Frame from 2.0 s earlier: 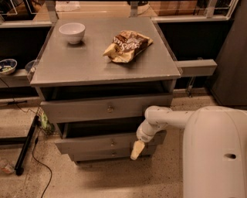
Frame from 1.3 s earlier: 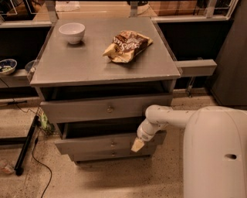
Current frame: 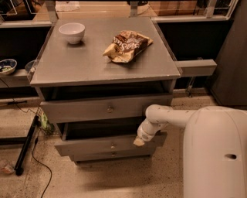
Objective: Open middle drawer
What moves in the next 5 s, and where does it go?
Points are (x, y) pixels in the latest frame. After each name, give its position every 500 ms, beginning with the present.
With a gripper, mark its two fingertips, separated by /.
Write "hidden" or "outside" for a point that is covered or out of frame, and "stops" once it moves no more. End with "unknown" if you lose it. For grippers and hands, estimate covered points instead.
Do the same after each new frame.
robot gripper: (135, 144)/(136, 140) (136, 144)/(137, 140) (136, 145)/(137, 140) (136, 145)/(137, 141) (137, 145)/(138, 141) (137, 146)/(138, 141) (137, 147)/(138, 141) (137, 148)/(138, 140) (136, 149)/(138, 139) (137, 158)/(141, 132) (136, 162)/(141, 130)

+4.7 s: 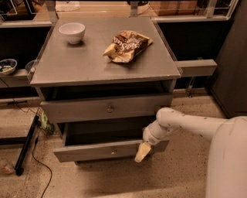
robot gripper: (137, 160)/(142, 130) (136, 162)/(140, 130) (134, 164)/(139, 129) (135, 164)/(139, 129) (135, 164)/(139, 130) (135, 157)/(137, 137) (136, 150)/(137, 145) (136, 150)/(137, 146) stops

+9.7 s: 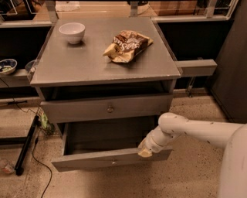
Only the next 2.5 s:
robot gripper: (139, 154)/(140, 150) (139, 154)/(140, 150) (139, 154)/(140, 150) (139, 154)/(140, 150) (139, 157)/(140, 149) (139, 160)/(139, 147)

